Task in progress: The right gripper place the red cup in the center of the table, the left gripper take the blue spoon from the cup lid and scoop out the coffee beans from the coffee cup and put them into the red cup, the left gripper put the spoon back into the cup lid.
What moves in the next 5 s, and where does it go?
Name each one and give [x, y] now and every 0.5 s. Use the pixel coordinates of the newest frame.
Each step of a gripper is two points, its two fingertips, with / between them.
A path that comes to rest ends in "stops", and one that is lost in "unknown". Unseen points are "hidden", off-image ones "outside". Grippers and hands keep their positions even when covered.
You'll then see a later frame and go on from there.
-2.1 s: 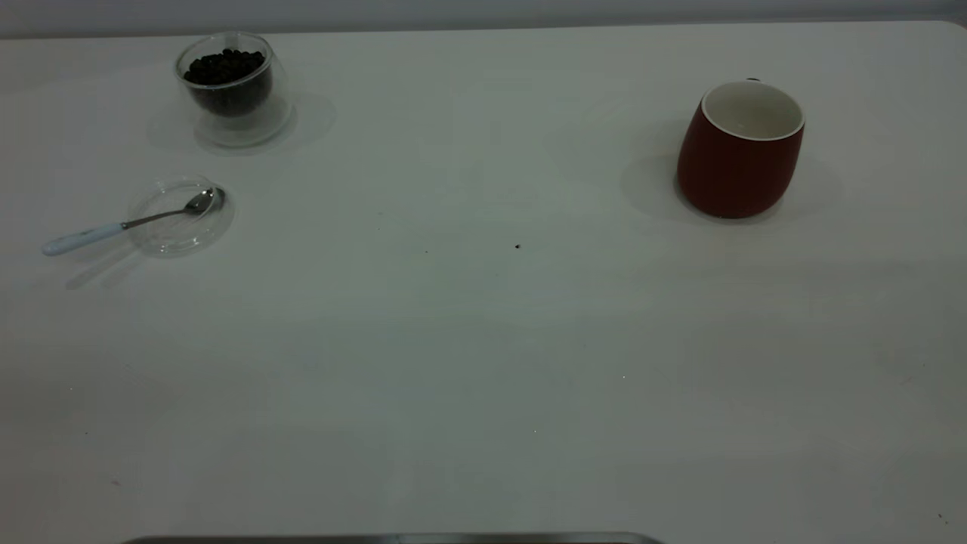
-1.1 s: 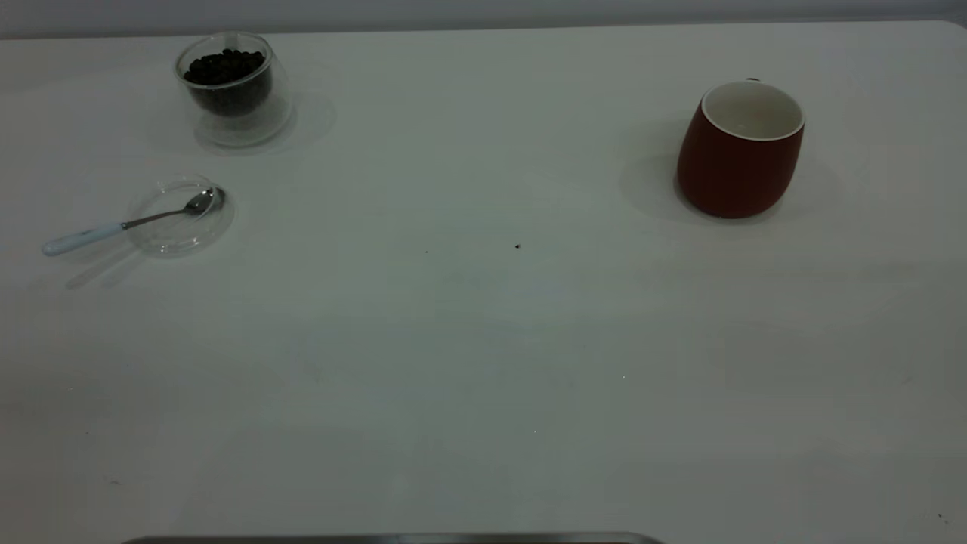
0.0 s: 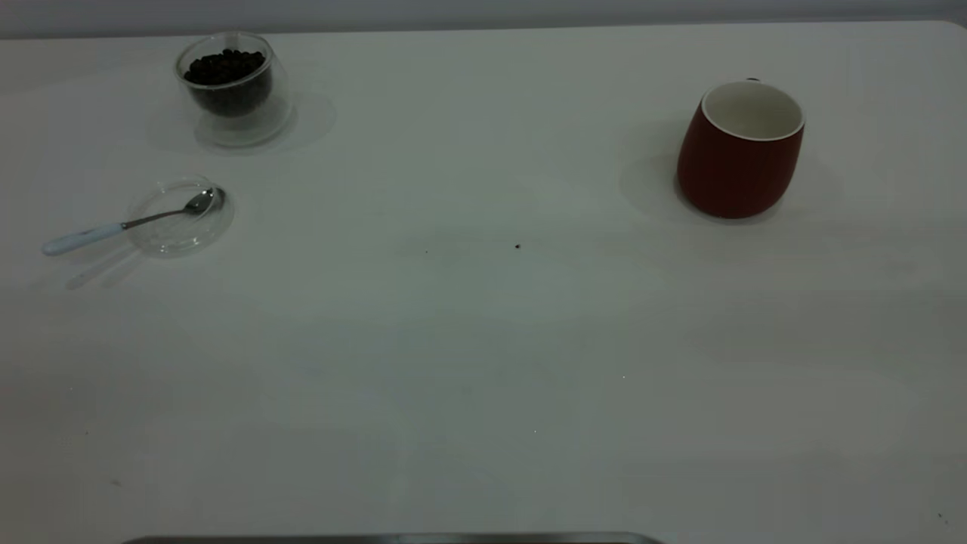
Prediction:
red cup: [740, 148] [740, 148] [740, 148] [740, 148] [721, 149] [619, 156] [524, 173] [487, 177] [476, 178] stops
robot's right gripper: outside outside outside/[929, 6] [788, 97]/[843, 105] [739, 133]/[789, 145] [628, 140]/[677, 151] [520, 131]/[571, 139] [469, 139]/[521, 148] [470, 136]/[521, 140] [509, 66]/[557, 54] outside

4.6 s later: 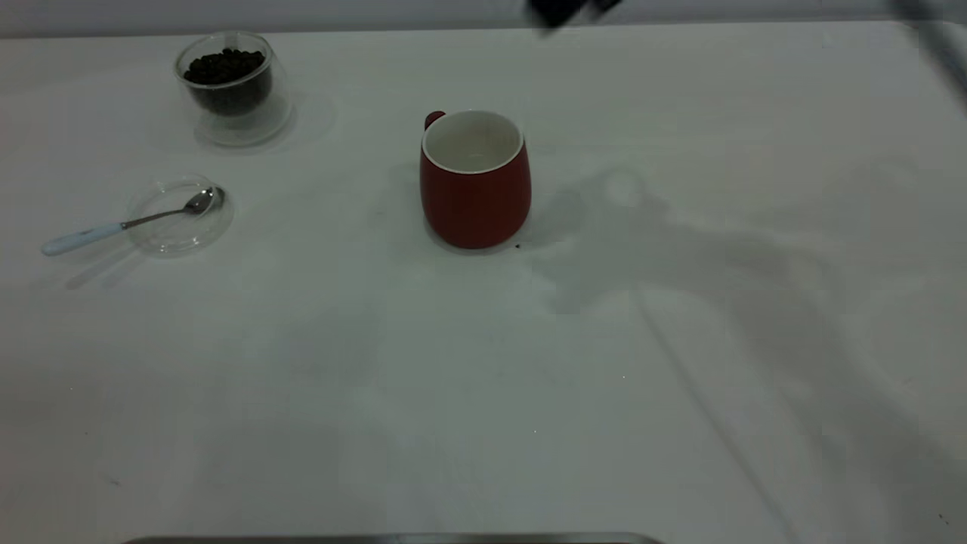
robot's right gripper: [542, 7]/outside outside outside outside outside stops

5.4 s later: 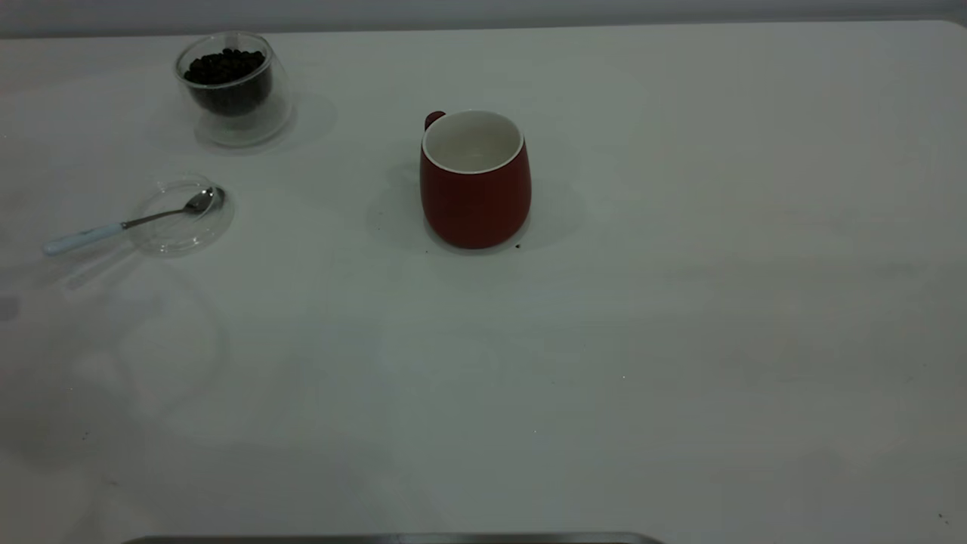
robot's left gripper: outside outside outside [35, 259]/[55, 210] [62, 275]/[82, 225] [58, 259]/[77, 211] [61, 254]/[77, 214] [64, 257]/[79, 220] [62, 262]/[79, 219] [71, 272]/[87, 229] [72, 269]/[86, 229]

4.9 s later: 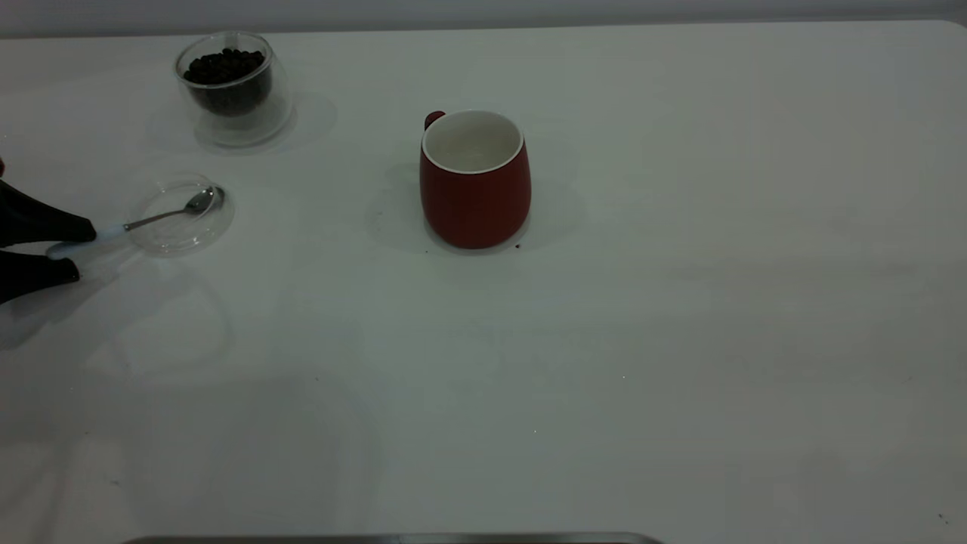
blue-handled spoon: [133, 225] [134, 222] [134, 215] [131, 213] [119, 200] [114, 214] [102, 174] [101, 91] [118, 24] [167, 66] [177, 77]
robot's left gripper: [72, 271]/[87, 229] [73, 263]/[84, 235] [79, 248]/[84, 233] [84, 237]/[87, 224] [55, 211]/[59, 199] [53, 255]/[59, 243] [25, 206]/[30, 194] outside [59, 40]/[60, 28] [116, 76]/[120, 66] [126, 92]/[130, 81]

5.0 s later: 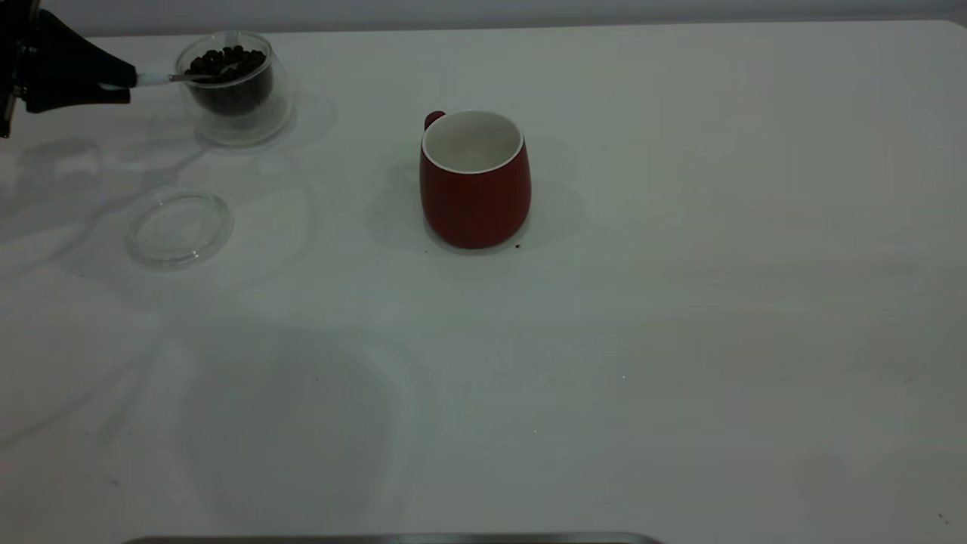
blue-handled spoon: [177, 77] [183, 78] [161, 60] [155, 48] [176, 46] [229, 54] [282, 62] [330, 71] [362, 79] [377, 93] [387, 110]
small portion of coffee beans: [230, 66] [231, 64] [229, 52] [226, 37] [250, 34] [304, 45] [357, 57] [405, 67] [439, 77] [454, 94] [465, 115]
robot's left gripper: [125, 91]/[129, 80] [131, 89]/[134, 78] [104, 73]/[105, 60] [89, 64]/[89, 51] [90, 59]/[89, 45] [133, 70]/[134, 57] [212, 75]/[214, 62] [270, 82]/[272, 69] [300, 87]/[303, 75] [320, 112]/[324, 100] [328, 120]/[331, 110]

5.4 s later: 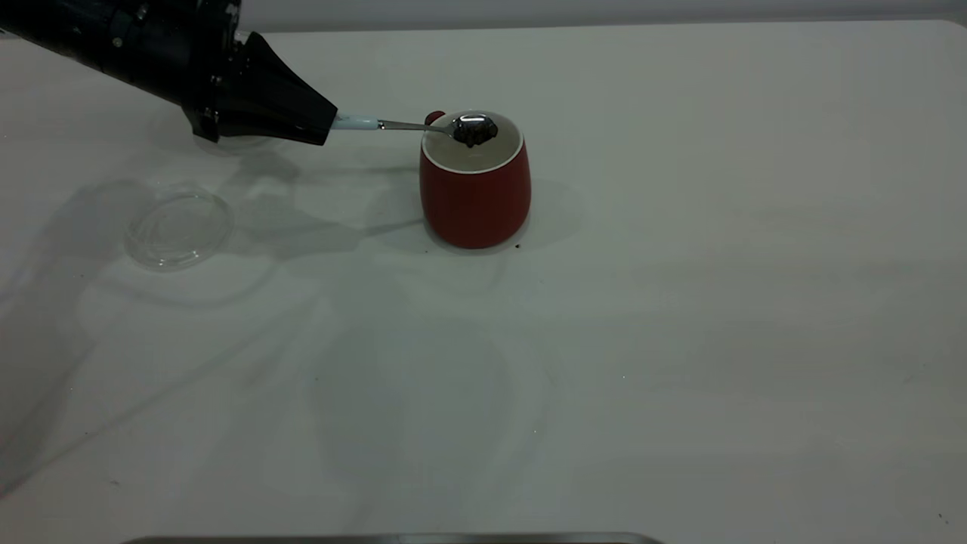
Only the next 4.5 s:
blue-handled spoon: [396, 125] [394, 125] hidden hidden hidden [103, 62] [119, 166] [85, 190] [91, 195] [98, 210]
robot's left gripper: [323, 130]/[326, 122] [322, 131]/[325, 126] [324, 126]/[328, 121] [310, 69]/[312, 60] outside [4, 78]/[6, 64] [40, 173]/[41, 161] outside [18, 208]/[20, 195] [30, 226]/[32, 214]

